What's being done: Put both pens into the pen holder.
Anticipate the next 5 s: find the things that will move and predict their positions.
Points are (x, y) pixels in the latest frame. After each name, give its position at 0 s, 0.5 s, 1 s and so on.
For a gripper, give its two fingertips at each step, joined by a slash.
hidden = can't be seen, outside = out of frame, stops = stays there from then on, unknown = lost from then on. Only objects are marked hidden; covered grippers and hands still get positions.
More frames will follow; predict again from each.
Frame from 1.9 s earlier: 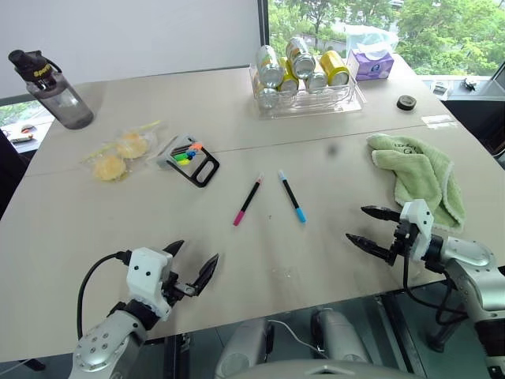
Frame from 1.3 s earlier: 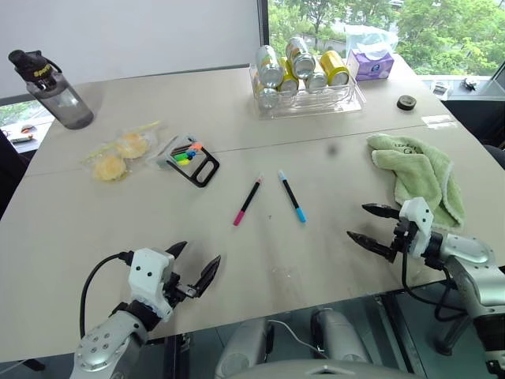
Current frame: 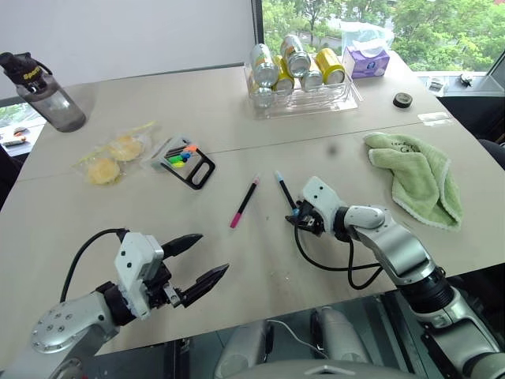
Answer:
black pen with blue cap: (289, 197) (301, 184) (256, 167) (252, 174) (233, 170) (207, 144) (195, 147) hidden hidden (178, 150) (178, 150)
black pen with pink cap: (245, 201) (216, 197) hidden hidden (208, 200) stops
left gripper: (203, 235)/(230, 264) (209, 221)/(236, 250) (231, 149)/(236, 147) (235, 147)/(240, 144) (229, 143)/(235, 145) (229, 133)/(234, 142) (218, 137)/(223, 145) (206, 129)/(214, 139) (189, 114)/(215, 142) (192, 151)/(231, 171) (186, 196)/(226, 202)
right gripper: (297, 205)/(285, 217) (312, 194)/(307, 200) (279, 181)/(274, 188) (273, 184)/(268, 192) (309, 172)/(292, 196) (338, 171)/(327, 196) (337, 165)/(326, 190) (336, 163)/(325, 189) (334, 163)/(323, 188) (330, 170)/(318, 195) (330, 180)/(318, 205)

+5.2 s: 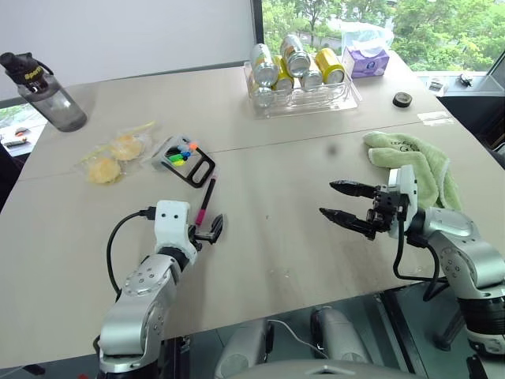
black pen with pink cap: (208, 199) (208, 197) (247, 187) (294, 181) (291, 187) (285, 188) (271, 188) (272, 189) (260, 184) (238, 168) (214, 147)
left gripper: (181, 213)/(222, 214) (198, 219)/(204, 218) (231, 211)/(238, 214) (271, 209)/(278, 213) (268, 210)/(276, 219) (265, 192)/(276, 213) (272, 185)/(279, 205) (273, 190)/(277, 198) (261, 185)/(265, 191) (240, 168)/(244, 174) (220, 143)/(224, 150)
right gripper: (330, 184)/(319, 208) (330, 183)/(319, 208) (323, 172)/(312, 192) (302, 157)/(296, 160) (296, 153)/(290, 157) (274, 162)/(270, 169) (253, 168)/(250, 176) (250, 168)/(247, 177) (279, 151)/(270, 168) (310, 140)/(297, 164) (329, 140)/(316, 167)

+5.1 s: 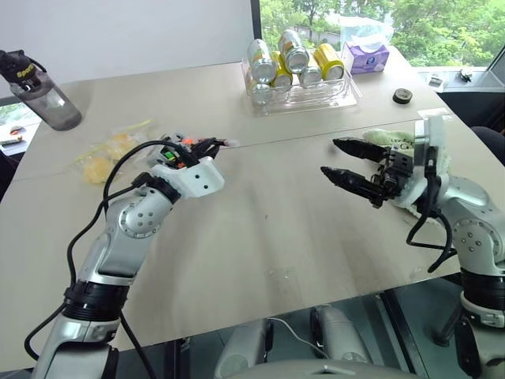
black pen with pink cap: (209, 143) (196, 141) (189, 141) (186, 143) (196, 146) (196, 146) (188, 143) hidden hidden (179, 145) (180, 145)
left gripper: (215, 138)/(220, 145) (199, 136)/(205, 143) (192, 137)/(197, 143) (186, 136)/(194, 145) (175, 123)/(199, 151) (170, 118)/(199, 152) (163, 111)/(196, 141) (159, 107)/(194, 135) (172, 118)/(208, 145) (189, 180)/(223, 199) (186, 248)/(218, 258)
right gripper: (332, 141)/(320, 167) (329, 139)/(317, 167) (329, 140)/(317, 168) (330, 141)/(318, 169) (329, 140)/(316, 169) (327, 142)/(315, 171) (326, 142)/(313, 171) (324, 142)/(312, 171) (326, 151)/(313, 179) (338, 181)/(326, 207) (355, 208)/(342, 232)

